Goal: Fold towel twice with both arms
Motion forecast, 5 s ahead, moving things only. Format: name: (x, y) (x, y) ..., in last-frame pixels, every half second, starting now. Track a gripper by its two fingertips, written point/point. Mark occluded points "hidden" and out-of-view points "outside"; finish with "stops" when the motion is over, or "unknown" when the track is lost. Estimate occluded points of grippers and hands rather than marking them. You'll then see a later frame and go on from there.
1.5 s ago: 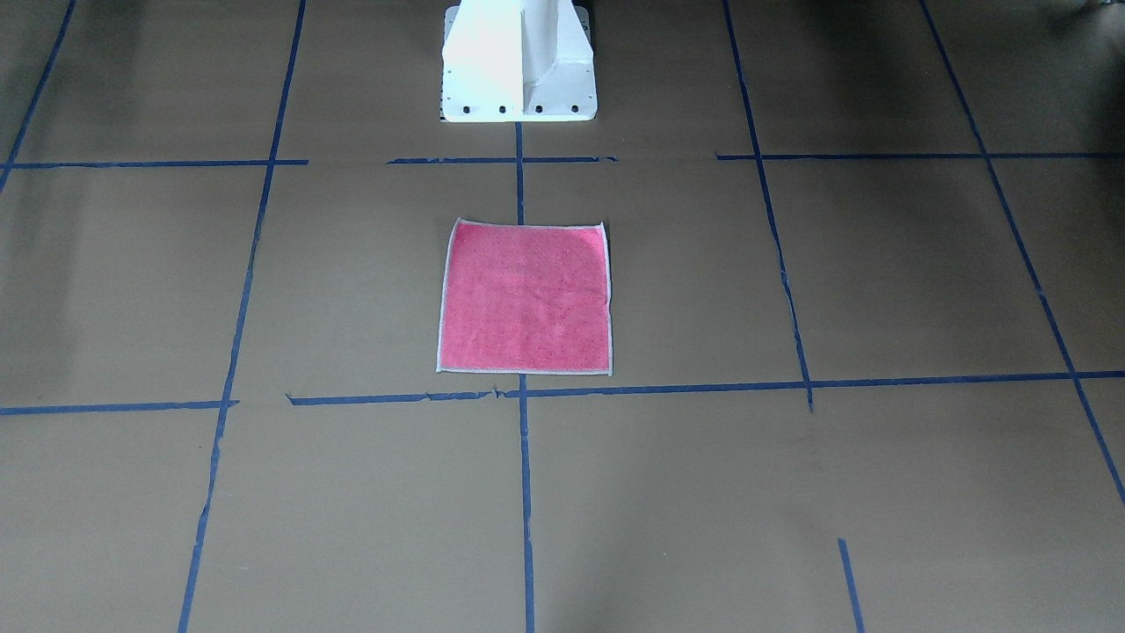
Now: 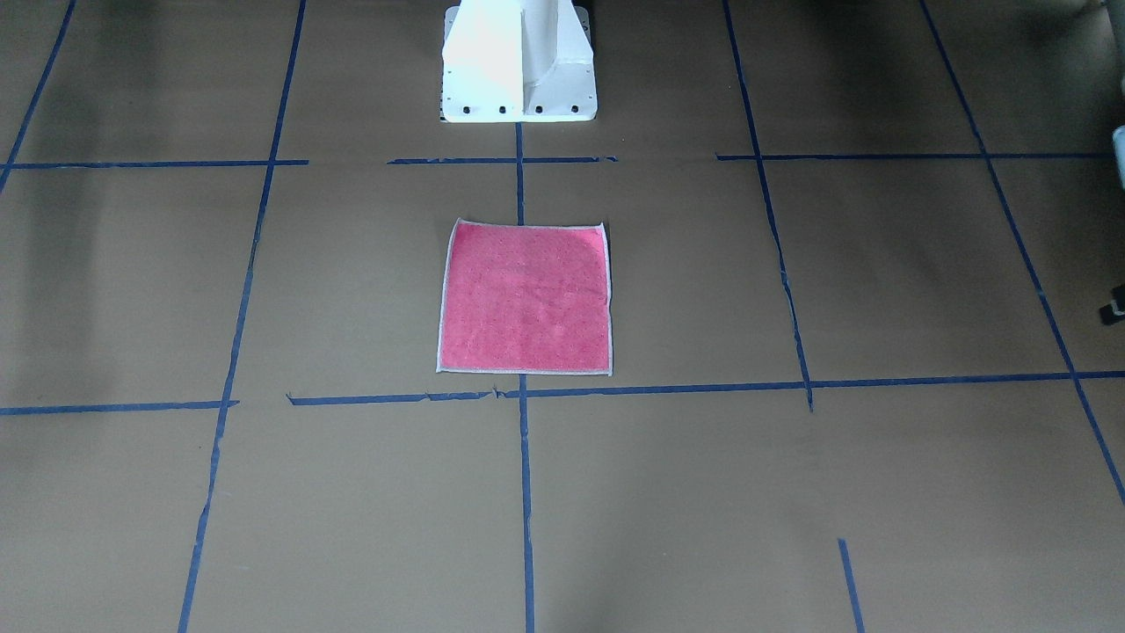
robot's left gripper: outside/(1111, 317) (983, 353)/(918, 356) (806, 305)/(748, 322) (690, 266)/(639, 296) (640, 239)/(595, 272) (629, 222)/(587, 256) (623, 214)/(582, 247) (622, 207)/(580, 238) (619, 205)/(578, 235) (611, 212)/(580, 234) (607, 217)/(581, 235)
robot's right gripper: outside (83, 320)/(6, 321) (235, 293)/(166, 283) (357, 247)/(296, 231) (430, 228)/(373, 210) (455, 253)/(399, 231) (471, 258)/(419, 233) (473, 240)/(422, 215) stops

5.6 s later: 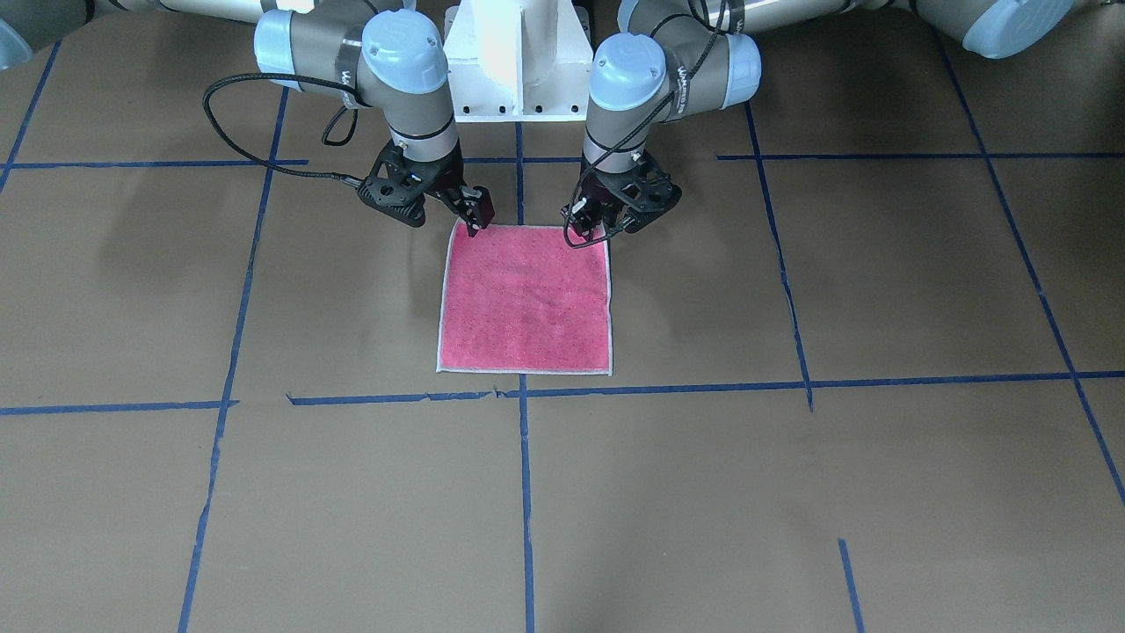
robot's right gripper: (473, 233)/(423, 209) (473, 233)/(423, 209) (472, 233)/(421, 210) (469, 230)/(419, 206) (473, 226)/(424, 203) (485, 236)/(437, 215) (484, 237)/(440, 218) (479, 237)/(450, 224) (474, 235)/(459, 228) (464, 234)/(464, 233) (462, 237)/(461, 237)

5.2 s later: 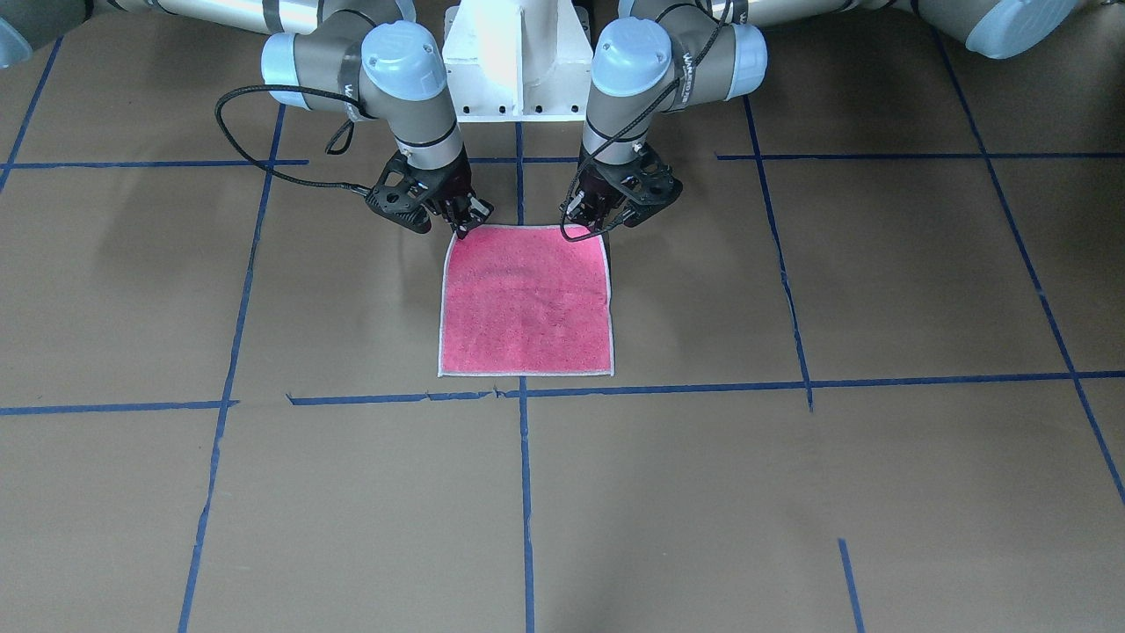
pink and grey towel: (527, 301) (529, 286) (530, 271) (530, 263) (529, 271) (527, 279) (527, 284) (526, 288) (526, 293) stops
robot's left gripper: (593, 231)/(592, 231) (588, 220)/(588, 220) (594, 190)/(593, 190) (594, 188)/(593, 188) (598, 201)/(598, 202) (600, 228)/(599, 228) (597, 240)/(596, 240) (595, 241)/(594, 242) (587, 256)/(587, 256) (585, 265)/(584, 265) (588, 279)/(588, 279)
robot's right gripper: (463, 235)/(463, 235) (467, 223)/(466, 223) (465, 193)/(465, 192) (463, 195)/(463, 194) (450, 216)/(449, 216) (442, 231)/(442, 231) (449, 241)/(449, 241) (447, 245)/(446, 244) (439, 255)/(439, 254) (451, 272)/(450, 271) (449, 284)/(448, 283)

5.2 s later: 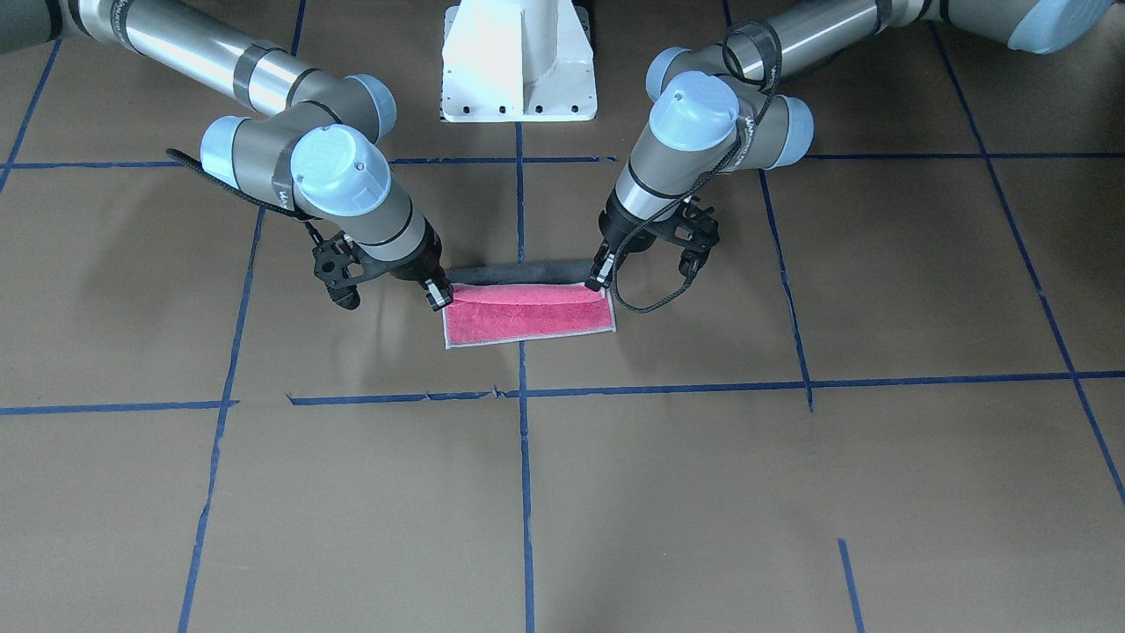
robot's left gripper: (592, 288)/(591, 288) (600, 299)/(599, 299) (600, 297)/(596, 305) (619, 289)/(605, 324) (657, 257)/(628, 291) (623, 247)/(585, 271) (615, 258)/(578, 281) (606, 266)/(581, 282) (604, 270)/(585, 282) (595, 277)/(593, 278) (589, 275)/(589, 275)
robot's right gripper: (447, 291)/(446, 291) (447, 302)/(446, 300) (458, 315)/(450, 297) (434, 351)/(412, 299) (349, 360)/(322, 307) (311, 354)/(278, 308) stops

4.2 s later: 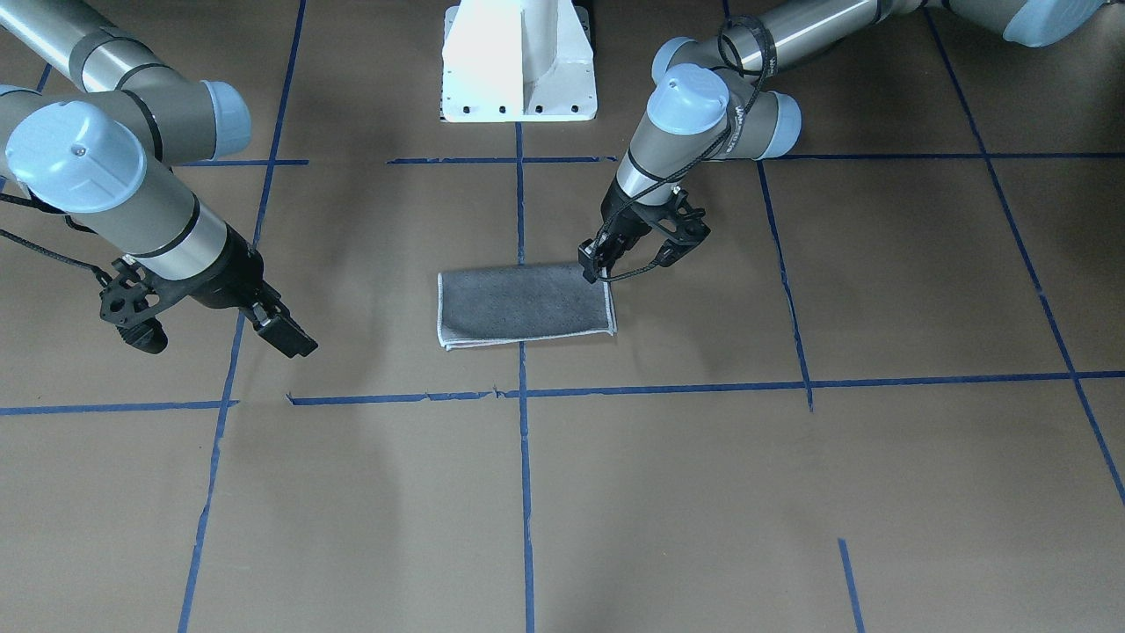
pink and grey towel: (526, 302) (524, 302) (523, 301) (513, 302) (500, 303) (486, 304) (482, 305) stops
robot's left gripper: (602, 272)/(587, 282) (594, 277)/(593, 277) (579, 268)/(578, 269) (557, 262)/(556, 262) (513, 269)/(512, 269) (466, 270)/(465, 270) (440, 274)/(440, 274) (439, 281)/(429, 280) (451, 270)/(396, 258) (580, 237)/(511, 219) (781, 226)/(704, 206)
robot's right gripper: (310, 350)/(276, 305) (310, 348)/(276, 303) (309, 349)/(275, 304) (302, 353)/(268, 307) (294, 353)/(262, 307) (287, 350)/(256, 304) (282, 341)/(250, 295) (280, 341)/(249, 295) (265, 349)/(235, 302) (248, 345)/(212, 303) (136, 332)/(84, 310)

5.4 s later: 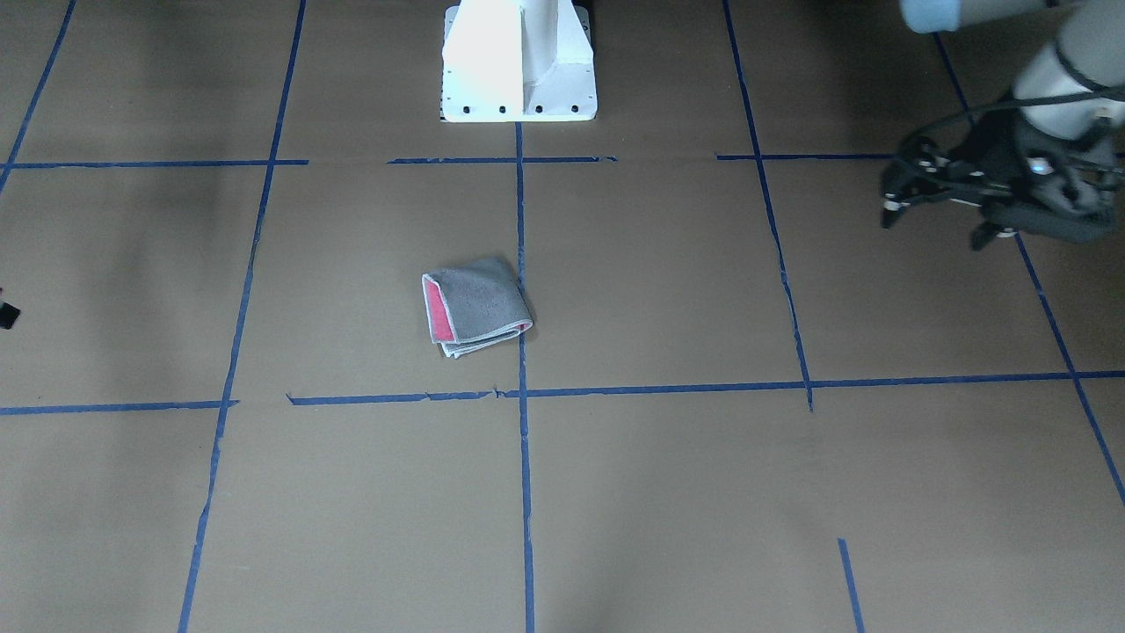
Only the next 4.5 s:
robot's left gripper: (965, 245)/(883, 225) outside/(1091, 252) outside outside outside outside outside outside stops
robot's right gripper: (12, 323)/outside outside outside outside outside outside outside outside outside outside

